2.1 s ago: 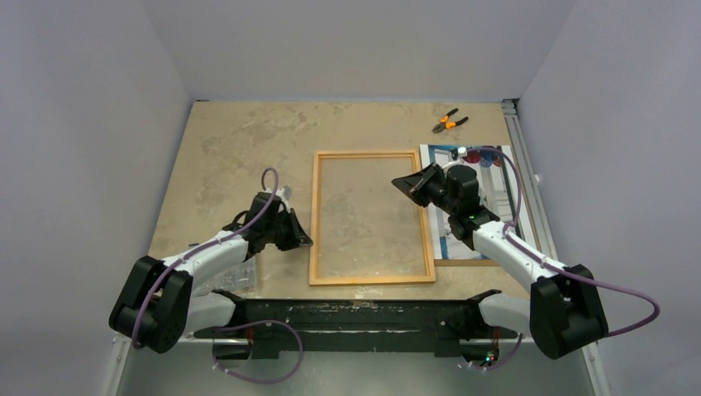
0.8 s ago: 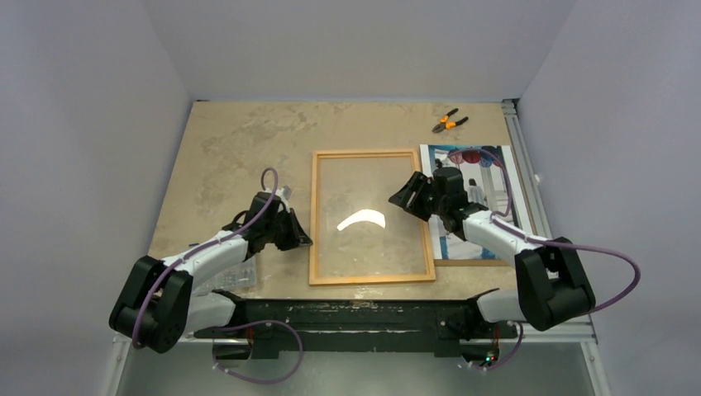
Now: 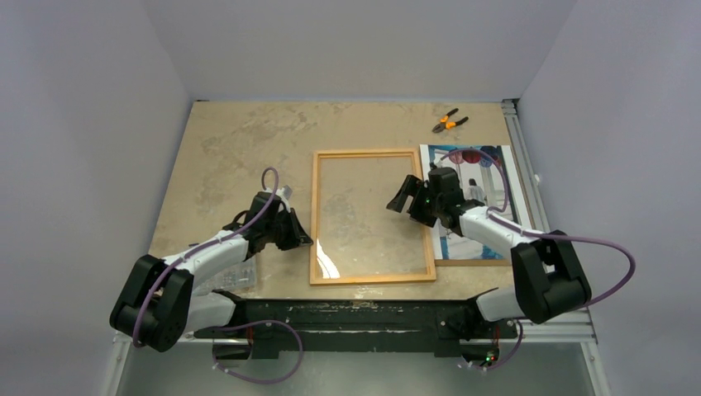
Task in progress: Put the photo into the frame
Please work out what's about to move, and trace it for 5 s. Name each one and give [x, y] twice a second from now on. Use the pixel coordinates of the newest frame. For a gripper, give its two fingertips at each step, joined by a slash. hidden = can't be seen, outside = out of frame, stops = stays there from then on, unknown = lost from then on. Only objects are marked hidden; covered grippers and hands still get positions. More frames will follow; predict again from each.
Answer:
robot's right gripper: [388, 206]/[408, 215] [393, 208]/[415, 217] [397, 210]/[419, 218] [398, 211]/[421, 219] [400, 211]/[423, 219] [399, 211]/[422, 219] [399, 207]/[423, 215] [420, 203]/[440, 214] [423, 214]/[435, 219] [423, 215]/[426, 216] [416, 218]/[418, 218]

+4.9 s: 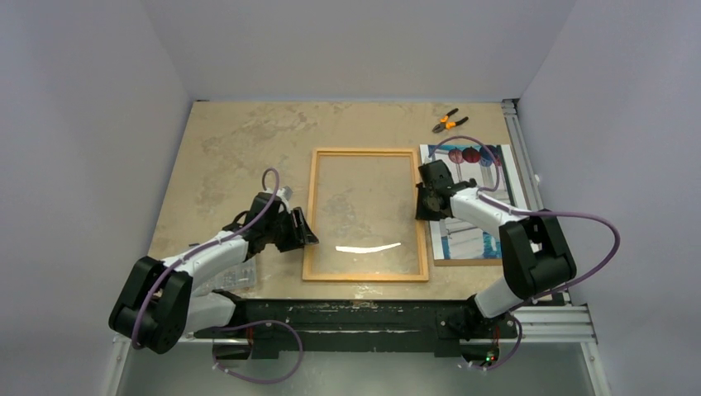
robot's left gripper: [304, 244]/[316, 241] [298, 245]/[316, 240] [298, 246]/[312, 242] [298, 246]/[311, 242] [298, 246]/[311, 242] [298, 246]/[310, 243] [297, 248]/[307, 245] [300, 246]/[309, 244] [302, 240]/[311, 238] [297, 233]/[311, 230] [292, 235]/[308, 230]
robot's right gripper: [418, 217]/[420, 217] [407, 217]/[422, 219] [412, 194]/[425, 197] [415, 190]/[418, 190] [414, 190]/[417, 191] [404, 189]/[426, 192] [404, 192]/[427, 196] [395, 197]/[416, 202] [390, 190]/[411, 195] [389, 190]/[409, 195] [397, 210]/[418, 215]

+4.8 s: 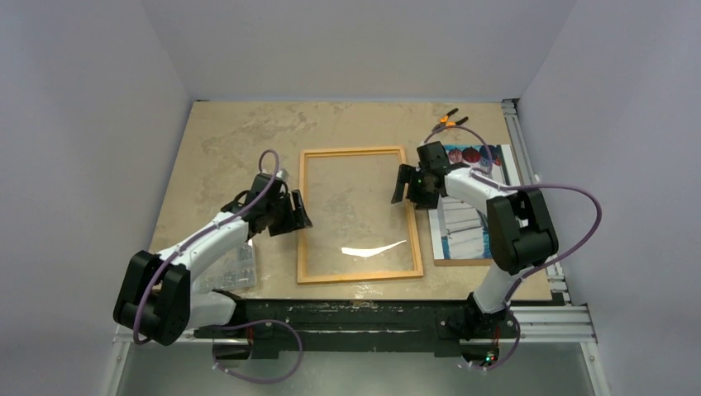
robot's left gripper: [293, 229]/[310, 225] [294, 238]/[311, 233] [295, 230]/[312, 225] [281, 222]/[308, 214] [282, 219]/[307, 214] [308, 234]/[327, 231] [330, 243]/[352, 242] stops
robot's right gripper: [394, 200]/[414, 206] [394, 221]/[414, 227] [386, 216]/[406, 221] [392, 210]/[414, 215] [403, 207]/[430, 212] [420, 216]/[450, 222] [428, 211]/[457, 216] [420, 208]/[444, 209] [424, 204]/[436, 205] [427, 204]/[430, 204] [412, 207]/[415, 208]

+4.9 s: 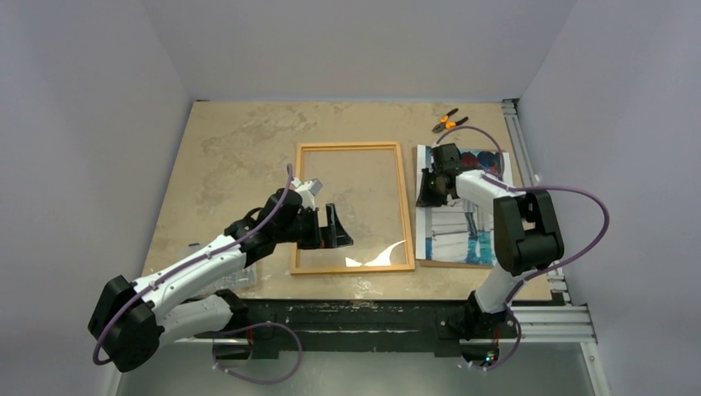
robot's left gripper: [328, 242]/[351, 241] [339, 245]/[363, 245] [344, 244]/[368, 246] [346, 244]/[370, 245] [376, 245]/[399, 246] [408, 241]/[433, 241] [410, 246]/[437, 245] [414, 244]/[442, 242] [419, 236]/[444, 234] [416, 236]/[442, 234] [411, 239]/[439, 237]
robot's right gripper: [417, 205]/[419, 205] [410, 211]/[418, 214] [395, 222]/[404, 225] [383, 220]/[395, 222] [435, 200]/[447, 207] [463, 228]/[472, 238] [464, 224]/[472, 235] stops

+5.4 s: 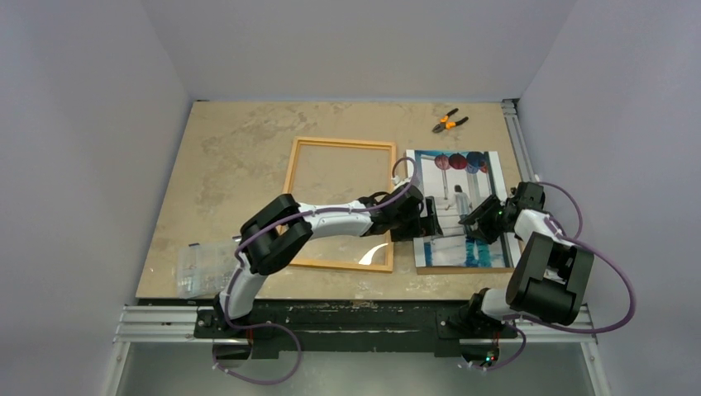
photo print with white back: [459, 208] [460, 207] [460, 207] [460, 207] [461, 207] [462, 206] [462, 206] [463, 205] [452, 203] [423, 201] [346, 172]
robot's left gripper: [415, 237]/[442, 233] [417, 234]/[440, 231] [412, 232]/[437, 228] [414, 232]/[439, 226] [416, 230]/[437, 224] [417, 230]/[436, 225] [427, 226]/[444, 223] [429, 232]/[432, 231] [425, 229]/[425, 229] [392, 195]/[392, 195] [321, 172]/[321, 172]
robot's right gripper: [461, 222]/[468, 232] [461, 222]/[468, 231] [460, 222]/[467, 231] [460, 222]/[467, 231] [460, 221]/[467, 230] [460, 221]/[467, 230] [460, 221]/[466, 230] [457, 221]/[464, 230] [454, 210]/[471, 228] [454, 201]/[471, 219] [433, 196]/[451, 212]

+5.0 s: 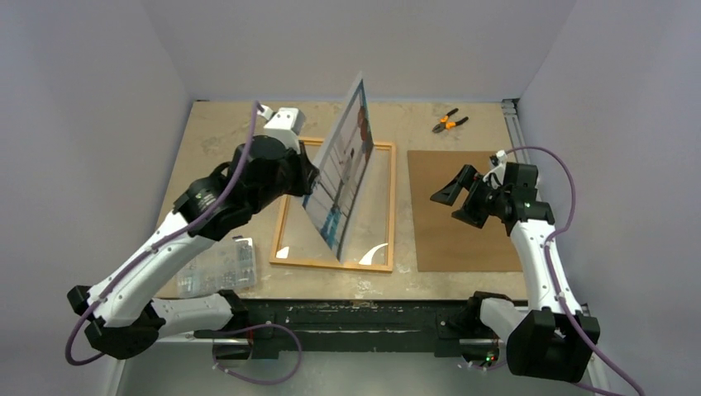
photo print with white back: [340, 170] [319, 164] [334, 192] [350, 221] [352, 223] [352, 223] [350, 222] [342, 218] [331, 216] [336, 214] [367, 208]
robot's left gripper: [317, 169]/[317, 169] [319, 173]/[319, 173] [373, 211]/[373, 211] [385, 220]/[412, 241] [353, 222]/[377, 230] [302, 233]/[323, 227] [290, 228]/[309, 220] [287, 231]/[307, 224] [284, 231]/[304, 225] [275, 235]/[297, 228] [267, 234]/[289, 227]
robot's right gripper: [433, 196]/[451, 212] [426, 194]/[443, 209] [422, 195]/[437, 209] [421, 200]/[438, 215] [413, 217]/[427, 232] [394, 225]/[404, 237] [392, 218]/[399, 227] [383, 216]/[387, 223] [371, 224]/[371, 225] [375, 212]/[375, 212] [408, 205]/[408, 205]

